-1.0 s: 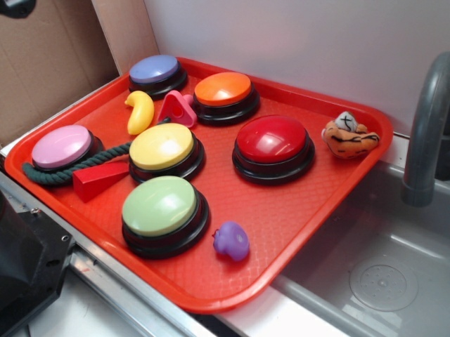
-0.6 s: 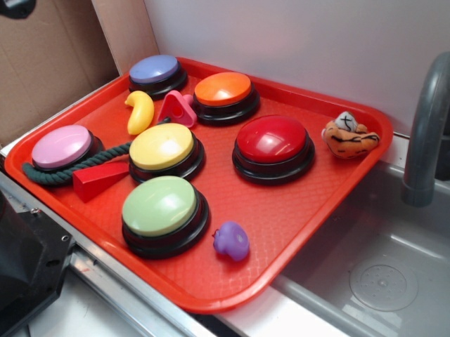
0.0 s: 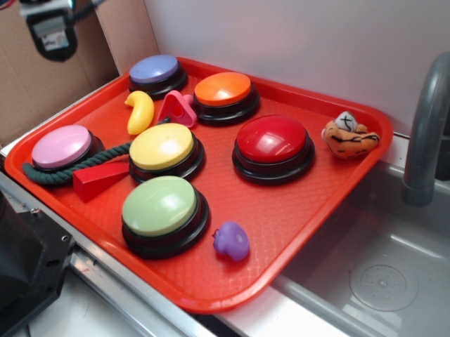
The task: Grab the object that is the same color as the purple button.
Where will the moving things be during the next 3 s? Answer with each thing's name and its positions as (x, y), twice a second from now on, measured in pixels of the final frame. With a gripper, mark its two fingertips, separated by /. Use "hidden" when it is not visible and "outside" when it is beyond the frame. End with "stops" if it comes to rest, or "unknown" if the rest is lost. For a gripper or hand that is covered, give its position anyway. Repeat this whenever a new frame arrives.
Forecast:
small purple toy: (231, 241) (231, 241) (231, 241) (231, 241) (231, 241) (230, 233) (229, 225)
robot's right gripper: (73, 23)/(78, 53) (150, 59)/(119, 100) (222, 125)/(186, 174) (260, 190)/(222, 237) (262, 226)/(222, 269) (257, 235)/(226, 270) (250, 219)/(226, 249)

